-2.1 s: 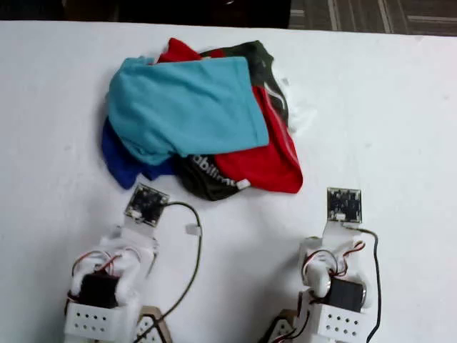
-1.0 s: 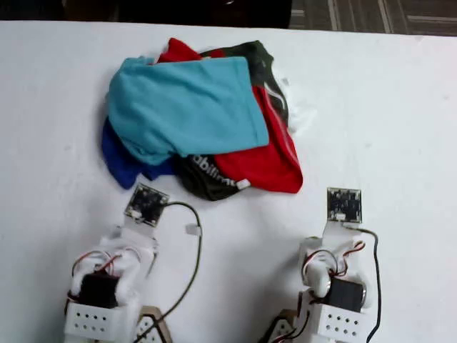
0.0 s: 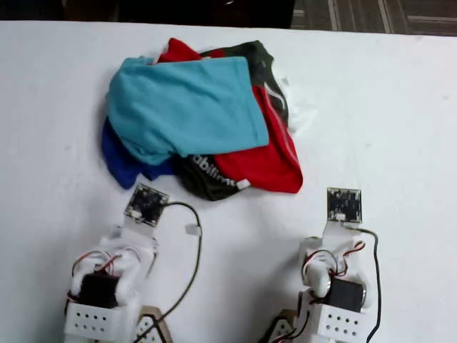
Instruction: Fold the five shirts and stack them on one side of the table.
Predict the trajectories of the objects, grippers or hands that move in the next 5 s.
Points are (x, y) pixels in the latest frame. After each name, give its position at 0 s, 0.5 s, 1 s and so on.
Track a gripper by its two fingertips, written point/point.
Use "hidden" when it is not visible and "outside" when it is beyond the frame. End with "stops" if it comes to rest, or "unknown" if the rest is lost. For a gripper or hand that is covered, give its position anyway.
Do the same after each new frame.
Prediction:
turquoise shirt: (184, 109) (184, 109) (184, 109) (184, 109) (184, 109) (184, 109) (184, 109) (146, 109) (83, 109) (2, 139) (6, 147)
red shirt: (232, 123) (232, 123) (232, 123) (232, 123) (232, 123) (232, 123) (231, 124) (191, 123) (126, 121) (26, 150) (35, 158)
left gripper: (131, 232)/(139, 235) (131, 232)/(139, 235) (133, 210)/(141, 213) (129, 175)/(144, 181) (113, 142)/(154, 151) (134, 116)/(185, 125) (159, 121)/(209, 129) (121, 118)/(154, 122) (49, 107)/(57, 107) outside outside

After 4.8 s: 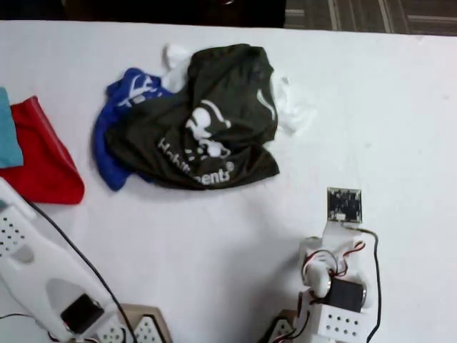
turquoise shirt: (5, 141) (7, 156) (7, 156) (7, 156) (7, 156) hidden hidden hidden hidden hidden hidden
red shirt: (34, 157) (35, 160) (35, 160) (35, 160) (34, 160) (21, 180) (20, 187) stops
dark green printed shirt: (204, 127) (204, 127) (204, 127) (199, 127) (176, 131) (26, 152) (25, 157) stops
royal blue shirt: (130, 127) (130, 127) (130, 127) (123, 127) (100, 129) hidden hidden hidden hidden hidden hidden
left gripper: outside outside (80, 101)/(138, 98) (93, 115)/(124, 114) (84, 129)/(91, 129) outside outside outside outside (20, 130)/(84, 118) (59, 147)/(126, 148)
right gripper: (321, 241)/(313, 239) (321, 241)/(313, 239) (321, 241)/(313, 239) (321, 241)/(313, 239) (321, 241)/(313, 239) (321, 241)/(313, 239) (321, 241)/(313, 239) (320, 221)/(312, 220) (322, 195)/(313, 195) (342, 155)/(318, 156) (322, 121)/(284, 126)

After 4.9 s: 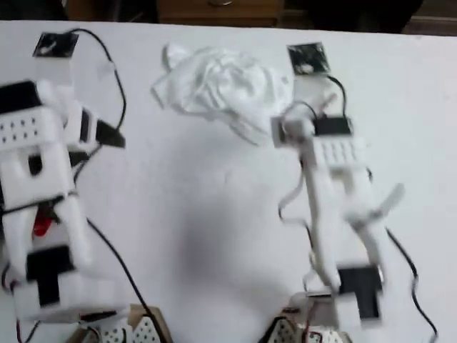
white printed shirt: (230, 92) (227, 92) (223, 93) (214, 88) (201, 121) (196, 143) (196, 146) (196, 146) (194, 146) (185, 148) (150, 149)
left gripper: (57, 142)/(125, 144) (64, 165)/(130, 165) (71, 187)/(135, 187) (60, 194)/(119, 188) (42, 193)/(98, 181) (52, 192)/(111, 185) (114, 180)/(174, 182) (174, 173)/(232, 183) (181, 186)/(217, 197) (159, 179)/(167, 183) (97, 180)/(105, 183)
right gripper: (327, 121)/(286, 127) (299, 117)/(273, 120) (272, 112)/(260, 114) (249, 90)/(240, 93) (203, 154)/(195, 159) (236, 143)/(206, 159) (298, 141)/(271, 149) (350, 147)/(331, 145) (350, 150)/(331, 149) (350, 151)/(331, 149) (290, 129)/(260, 136)

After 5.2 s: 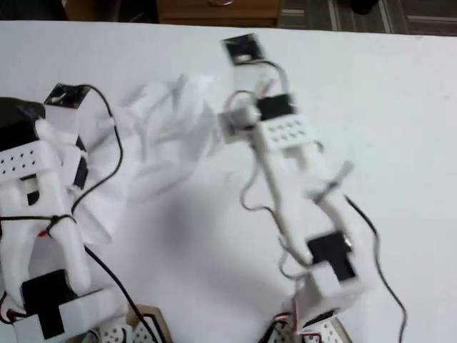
white printed shirt: (136, 150) (136, 150) (136, 141) (169, 139) (207, 175) (211, 189) (213, 193) (213, 193) (210, 193) stops
left gripper: (73, 180)/(81, 184) (73, 180)/(81, 184) (66, 159)/(74, 161) (81, 136)/(90, 138) (119, 151)/(134, 156) (120, 175)/(157, 186) (125, 192)/(159, 208) (130, 199)/(144, 206) (108, 197)/(130, 204) (88, 191)/(122, 200) (101, 185)/(135, 191)
right gripper: (266, 120)/(231, 130) (228, 119)/(201, 129) (227, 104)/(218, 108) (284, 107)/(274, 109) (316, 168)/(306, 170) (326, 204)/(312, 206) (342, 197)/(315, 203) (340, 206)/(313, 211) (339, 185)/(310, 190) (332, 159)/(302, 164) (304, 142)/(279, 146)

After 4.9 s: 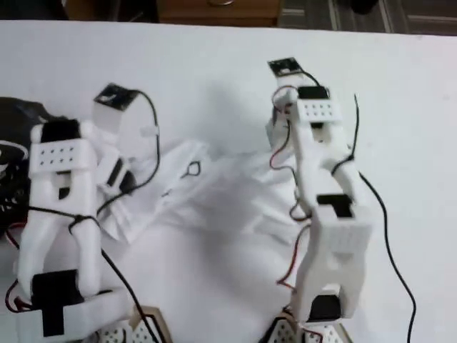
white printed shirt: (207, 191) (209, 187) (212, 183) (218, 180) (215, 187) (214, 193) (218, 193) (213, 189) (216, 189) (219, 189) (225, 171)
left gripper: (101, 187)/(135, 193) (100, 176)/(134, 182) (99, 166)/(133, 171) (88, 150)/(127, 151) (101, 158)/(135, 166) (134, 167)/(166, 182) (139, 177)/(149, 183) (126, 191)/(135, 197) (117, 181)/(125, 186) (107, 171)/(116, 175) (105, 155)/(114, 159)
right gripper: (305, 146)/(278, 150) (300, 126)/(282, 129) (296, 106)/(286, 108) (313, 124)/(303, 126) (318, 192)/(309, 197) (336, 226)/(313, 239) (346, 179)/(314, 184) (306, 156)/(280, 160) (300, 148)/(281, 152) (294, 141)/(282, 144) (307, 115)/(298, 117)

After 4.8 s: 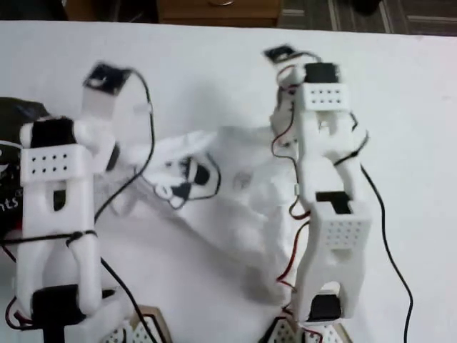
white printed shirt: (221, 189) (231, 143) (222, 154) (211, 185) (211, 186) (211, 187) (213, 188) (214, 188) (215, 188) (218, 188) (222, 191)
left gripper: (101, 164)/(110, 169) (111, 140)/(119, 144) (122, 168)/(130, 173) (127, 213)/(144, 224) (123, 211)/(150, 228) (125, 200)/(144, 208) (128, 208)/(138, 213) (126, 206)/(135, 211) (124, 204)/(133, 209) (119, 197)/(133, 206) (115, 205)/(144, 221)
right gripper: (291, 136)/(282, 139) (331, 84)/(322, 85) (333, 117)/(324, 119) (320, 195)/(309, 200) (330, 224)/(312, 232) (343, 203)/(317, 210) (335, 183)/(311, 188) (330, 171)/(312, 175) (324, 159)/(312, 162) (330, 183)/(321, 186) (344, 245)/(335, 248)

